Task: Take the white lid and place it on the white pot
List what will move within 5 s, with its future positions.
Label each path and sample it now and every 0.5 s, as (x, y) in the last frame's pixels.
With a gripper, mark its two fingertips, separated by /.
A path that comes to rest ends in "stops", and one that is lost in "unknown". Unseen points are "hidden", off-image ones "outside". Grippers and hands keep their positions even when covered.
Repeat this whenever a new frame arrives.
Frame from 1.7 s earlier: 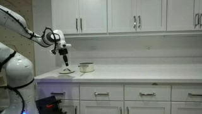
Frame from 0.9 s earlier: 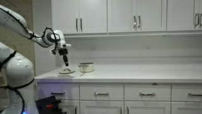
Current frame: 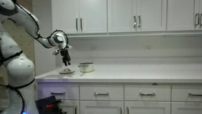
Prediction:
gripper: (70, 65)/(67, 66) (72, 64)/(67, 66) (73, 65)/(67, 67) (71, 64)/(64, 65) (71, 64)/(63, 65) (72, 65)/(65, 66) (73, 66)/(67, 66) (71, 66)/(65, 67) (70, 68)/(64, 68) (69, 70)/(64, 70) (69, 70)/(66, 70)

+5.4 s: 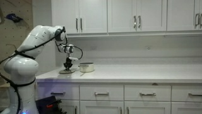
white pot lid: (67, 71) (67, 71) (67, 71) (67, 70) (68, 68) (72, 63) (75, 60) (78, 59) (81, 58) (83, 58) (84, 58)
gripper: (68, 71)/(67, 71) (68, 71)/(67, 71) (68, 70)/(67, 70) (68, 70)/(66, 70) (69, 67)/(68, 68) (72, 62)/(71, 62) (76, 59)/(74, 60) (79, 58)/(77, 59) (82, 58)/(80, 58) (84, 57)/(82, 57) (85, 57)/(84, 57)

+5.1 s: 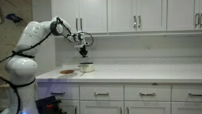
white pot lid: (85, 58) (85, 59) (85, 60) (85, 61) (85, 62) (85, 63) (86, 63) stops
gripper: (85, 58)/(84, 58) (85, 59)/(83, 58) (85, 60)/(84, 59) (85, 61)/(84, 60) (85, 61)/(84, 61) (85, 62)/(84, 62) (86, 62)/(85, 62) (87, 62)/(86, 62) stops

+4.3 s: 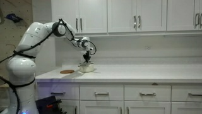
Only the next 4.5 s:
gripper: (88, 62)/(87, 62) (88, 62)/(87, 62) (88, 62)/(86, 62) (87, 63)/(86, 62) (87, 63)/(86, 62) (87, 61)/(84, 60) (87, 59)/(82, 58) (86, 58)/(81, 57) (84, 54)/(80, 54) (82, 51)/(78, 52)

